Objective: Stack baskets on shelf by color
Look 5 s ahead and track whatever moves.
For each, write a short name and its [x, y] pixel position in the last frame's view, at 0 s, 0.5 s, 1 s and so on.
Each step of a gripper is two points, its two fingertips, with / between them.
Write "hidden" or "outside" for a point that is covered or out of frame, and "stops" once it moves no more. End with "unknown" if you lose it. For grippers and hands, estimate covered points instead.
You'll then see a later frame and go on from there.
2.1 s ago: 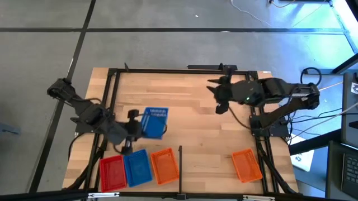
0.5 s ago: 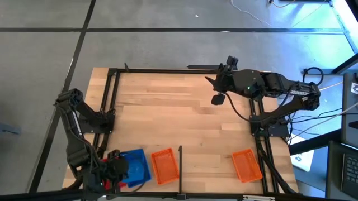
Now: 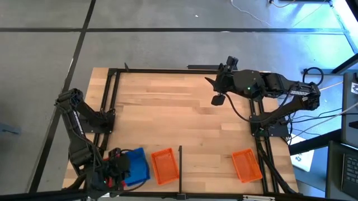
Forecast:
orange plastic basket: [247, 165] [247, 165] [247, 165] [247, 165] [247, 165] [247, 165] [248, 165] [235, 146] [214, 119] [194, 98] [186, 87]
robot's left gripper: [130, 174]/[130, 177] [129, 172]/[129, 175] [134, 145]/[135, 148] [141, 126]/[142, 130] [139, 115]/[140, 118] [137, 113]/[138, 116] [137, 113]/[138, 116] [137, 113]/[138, 116] [137, 112]/[138, 115] [139, 104]/[140, 107] [152, 101]/[152, 104]
robot's right gripper: [205, 77]/[207, 71] [204, 83]/[206, 77] [231, 119]/[233, 115] [240, 144]/[245, 143] [232, 163]/[236, 163] [233, 164]/[238, 163] [234, 163]/[236, 162] [236, 154]/[236, 154] [221, 132]/[221, 132] [198, 106]/[198, 106] [192, 98]/[192, 98]

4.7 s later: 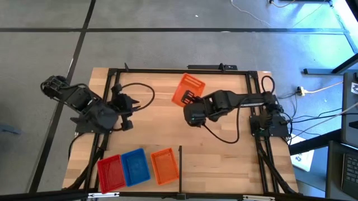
orange plastic basket: [188, 91] [185, 85] [185, 84] [185, 84] [185, 83] [184, 82] [183, 82] [181, 83] [178, 86] [164, 85] [156, 112]
robot's left gripper: [140, 103]/[141, 106] [160, 99]/[160, 103] [172, 99]/[171, 102] [175, 95]/[174, 98] [175, 99]/[175, 102] [174, 97]/[173, 100] [175, 96]/[174, 99] [173, 97]/[173, 97] [171, 101]/[171, 101] [160, 97]/[160, 97] [149, 120]/[149, 120]
robot's right gripper: [194, 104]/[194, 104] [192, 97]/[192, 97] [192, 95]/[192, 95] [192, 95]/[192, 95] [192, 94]/[192, 94] [191, 93]/[191, 93] [191, 93]/[191, 93] [188, 93]/[187, 93] [188, 95]/[184, 93] [187, 101]/[184, 98] [198, 95]/[198, 90]

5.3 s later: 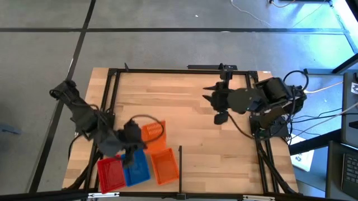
orange plastic basket: [153, 137] [158, 149] [164, 161] [160, 160] stops
robot's left gripper: [148, 147]/[148, 147] [158, 174]/[158, 174] [159, 175]/[159, 175] [154, 175]/[154, 175] [155, 174]/[155, 178] [155, 176]/[155, 178] [156, 177]/[156, 177] [154, 172]/[154, 172] [156, 171]/[156, 171] [156, 175]/[156, 175] [156, 178]/[156, 179]
robot's right gripper: [203, 95]/[203, 89] [204, 118]/[203, 111] [207, 129]/[205, 122] [209, 132]/[206, 126] stops

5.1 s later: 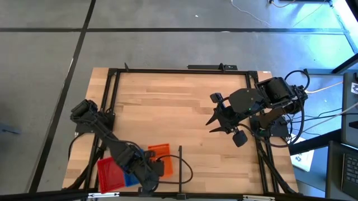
robot's left gripper: [156, 178]/[155, 180] [155, 176]/[155, 178] [158, 178]/[158, 178] [159, 186]/[159, 186] [157, 183]/[157, 183] [158, 179]/[158, 179] [158, 177]/[158, 177] [157, 176]/[157, 176] [158, 176]/[158, 176] [155, 156]/[155, 156] [158, 139]/[158, 139]
robot's right gripper: [210, 132]/[206, 126] [210, 132]/[206, 126] [210, 132]/[206, 126] [210, 132]/[206, 126] [210, 132]/[206, 126] [210, 132]/[206, 126] [210, 132]/[206, 126] [210, 132]/[207, 126] [210, 132]/[207, 126] [210, 132]/[207, 126] [214, 139]/[210, 133]

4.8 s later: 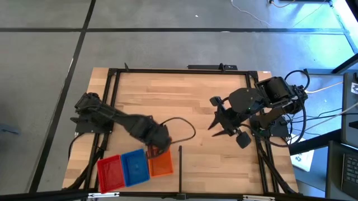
orange plastic basket: [160, 160] [160, 160] [161, 164] [162, 167] stops
orange plastic basket: [160, 160] [160, 160] [161, 165] [162, 168] stops
robot's left gripper: [154, 140]/[154, 140] [155, 140]/[155, 140] [161, 149]/[161, 149] [148, 139]/[148, 139] [133, 147]/[133, 147] [139, 153]/[139, 153] [122, 146]/[122, 146] [113, 156]/[113, 156] [122, 153]/[122, 153] [131, 134]/[131, 134] [115, 119]/[115, 119]
robot's right gripper: [212, 137]/[208, 131] [214, 139]/[210, 133] [214, 139]/[210, 134] [214, 140]/[210, 134] [214, 140]/[210, 134] [214, 139]/[210, 134] [214, 139]/[210, 133] [214, 139]/[210, 133] [214, 139]/[210, 133] [208, 128]/[208, 127] [207, 118]/[207, 118]

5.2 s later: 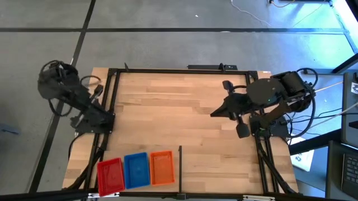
robot's left gripper: [110, 118]/[110, 118] [109, 115]/[109, 115] [108, 118]/[108, 118] [114, 126]/[114, 126] [118, 134]/[118, 134] [127, 139]/[127, 139] [134, 133]/[134, 133] [137, 128]/[137, 128] stops
robot's right gripper: [210, 117]/[210, 116] [225, 109]/[225, 109] [236, 114]/[236, 114] [246, 116]/[246, 116] [241, 120]/[241, 120] [233, 126]/[233, 126] [230, 127]/[230, 127] [227, 121]/[227, 121] stops

